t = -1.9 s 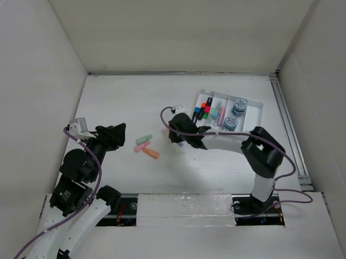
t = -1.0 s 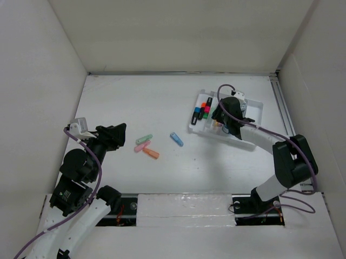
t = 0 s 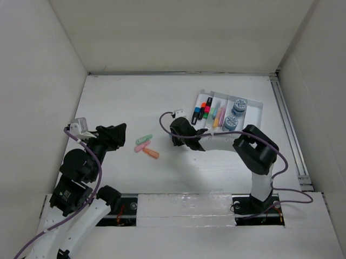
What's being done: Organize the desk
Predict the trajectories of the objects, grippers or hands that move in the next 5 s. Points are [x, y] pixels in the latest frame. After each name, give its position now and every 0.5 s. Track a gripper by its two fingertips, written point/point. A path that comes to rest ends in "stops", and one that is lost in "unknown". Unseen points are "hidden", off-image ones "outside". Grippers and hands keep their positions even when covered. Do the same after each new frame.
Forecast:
blue correction tape: [177, 139] [190, 118] [250, 119] [248, 130] [248, 131] [248, 131] [248, 131] [248, 131] [248, 131] hidden hidden
orange correction tape: [151, 153] [151, 153] [151, 153] [151, 153] [151, 153] [151, 152] [163, 144] [218, 124] [247, 123] [246, 128] [245, 128]
robot's right gripper: [173, 139]/[177, 138] [186, 122]/[190, 121] [254, 119]/[257, 122] [249, 117]/[255, 124] [171, 135]/[180, 131] [150, 157]/[159, 148] [153, 154]/[156, 151] [220, 113]/[224, 114] [250, 120]/[253, 123] [228, 112]/[228, 112] [153, 142]/[161, 138]

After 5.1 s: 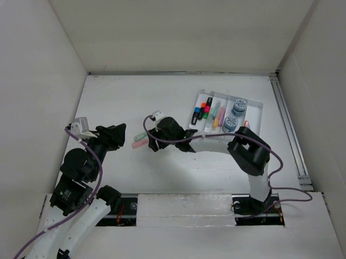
pink correction tape: [141, 144] [141, 144] [138, 143] [137, 146] [157, 140] [202, 123] [251, 121] [254, 129] [255, 132] stops
robot's right gripper: [150, 145]/[158, 139] [143, 146]/[152, 136] [136, 146]/[145, 136] [135, 150]/[137, 147] [150, 156]/[152, 153] [202, 119]/[206, 119] [249, 120]/[251, 123] [250, 117]/[255, 124] [182, 120]/[188, 118] [147, 135]/[156, 126] [142, 139]/[150, 126]

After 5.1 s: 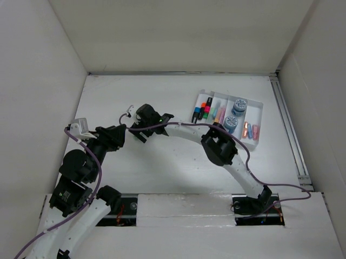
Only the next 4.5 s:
green correction tape: [140, 134] [138, 133] [151, 144] [189, 134] [232, 126] [251, 121] hidden [252, 116] stops
robot's left gripper: [115, 126]/[124, 124] [115, 126]/[124, 124] [115, 126]/[124, 124] [115, 126]/[124, 124] [115, 126]/[124, 124] [115, 126]/[124, 124] [116, 126]/[130, 125] [117, 126]/[131, 125] stops
robot's right gripper: [140, 138]/[148, 126] [137, 139]/[141, 133] [152, 150]/[154, 147] [231, 112]/[234, 113] [252, 118]/[254, 120] [249, 110]/[257, 118] [205, 112]/[214, 106] [179, 164]/[180, 141] [233, 116]/[247, 116] [252, 116]/[265, 123]

